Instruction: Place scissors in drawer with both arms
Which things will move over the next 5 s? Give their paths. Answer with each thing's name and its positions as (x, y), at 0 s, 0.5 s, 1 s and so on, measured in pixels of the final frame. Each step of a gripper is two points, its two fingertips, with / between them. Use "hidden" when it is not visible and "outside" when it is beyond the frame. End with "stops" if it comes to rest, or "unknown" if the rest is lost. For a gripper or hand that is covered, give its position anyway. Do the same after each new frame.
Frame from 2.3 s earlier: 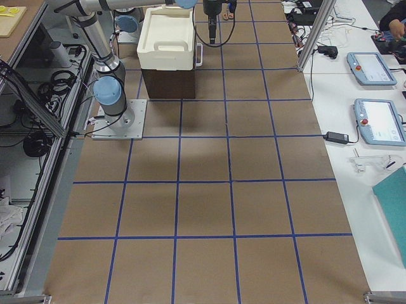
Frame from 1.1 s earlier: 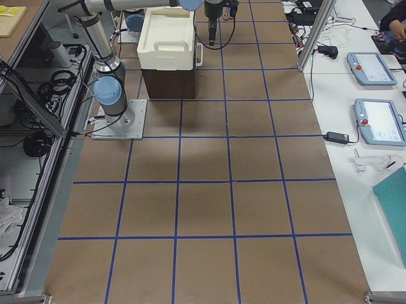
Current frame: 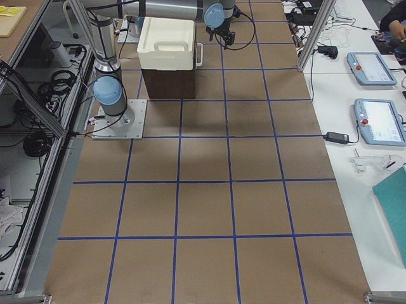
robot's left gripper: outside/(218, 0) (232, 6)/(221, 7) (233, 10)/(224, 10) (234, 11)/(224, 11) (232, 13)/(225, 13) (231, 13)/(226, 13) (231, 11)/(228, 11) (231, 9)/(230, 9) (231, 11)/(228, 11) stops
robot's right gripper: (212, 41)/(225, 49) (208, 40)/(223, 48) (208, 44)/(223, 51) (206, 50)/(221, 57) (205, 53)/(218, 59) (202, 53)/(215, 59) (200, 54)/(213, 60) stops

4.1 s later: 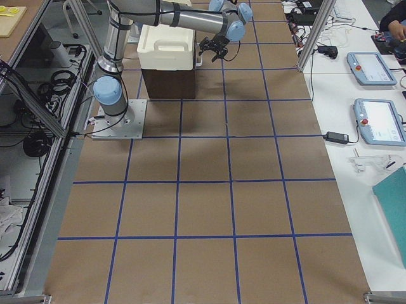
wooden drawer with white handle: (181, 57) (182, 57) (183, 57) (186, 57) (188, 56) (192, 56) (195, 56) (198, 57) (201, 57) (203, 57) (206, 58)
robot's left gripper: (233, 11)/(227, 11) (234, 11)/(225, 12) (233, 12)/(226, 12) (231, 13)/(228, 13) (232, 11)/(228, 11) (234, 7)/(230, 7) (235, 4)/(231, 4) stops
robot's right gripper: (199, 55)/(211, 61) (200, 56)/(211, 62) (201, 56)/(211, 61) (204, 56)/(214, 61) (207, 57)/(218, 61) (210, 57)/(221, 61) (213, 57)/(224, 61) (216, 57)/(227, 61) (219, 56)/(231, 59) (222, 56)/(233, 59) (224, 57)/(236, 60)

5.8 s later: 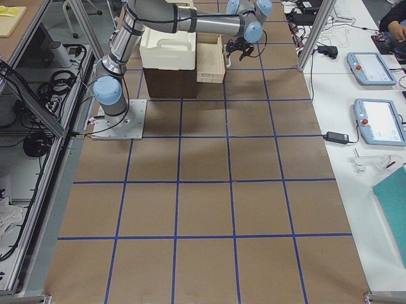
orange-handled scissors: hidden hidden hidden hidden hidden hidden hidden (221, 31) (215, 40) (211, 47) (209, 54)
robot's left gripper: (235, 4)/(231, 4) (235, 4)/(231, 4) (235, 3)/(230, 3) (235, 3)/(230, 3) (234, 4)/(230, 4) (233, 9)/(229, 10) (230, 18)/(225, 19) (223, 29)/(218, 30) (216, 37)/(211, 38) (212, 44)/(207, 44) (211, 51)/(206, 51)
robot's right gripper: (228, 58)/(239, 60) (230, 58)/(241, 60) (230, 59)/(243, 62) (230, 57)/(244, 60) (233, 51)/(249, 53) (232, 42)/(249, 43) (223, 36)/(241, 40) (217, 31)/(231, 39) (216, 26)/(224, 37) stops

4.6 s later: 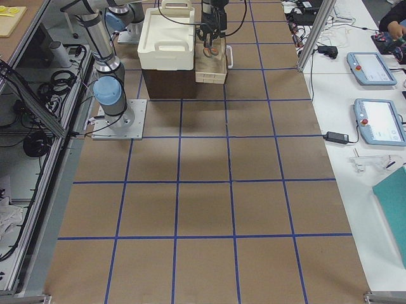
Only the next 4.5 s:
orange-handled scissors: (211, 48) (209, 54) (208, 59) stops
robot's left gripper: (211, 45)/(206, 45) (210, 51)/(206, 52) (210, 54)/(204, 54) (216, 47)/(205, 49) (228, 21)/(218, 24) outside outside outside stops
robot's right gripper: (218, 27)/(222, 37) (218, 26)/(222, 37) (222, 28)/(225, 40) (224, 36)/(226, 48) (223, 40)/(225, 51) stops

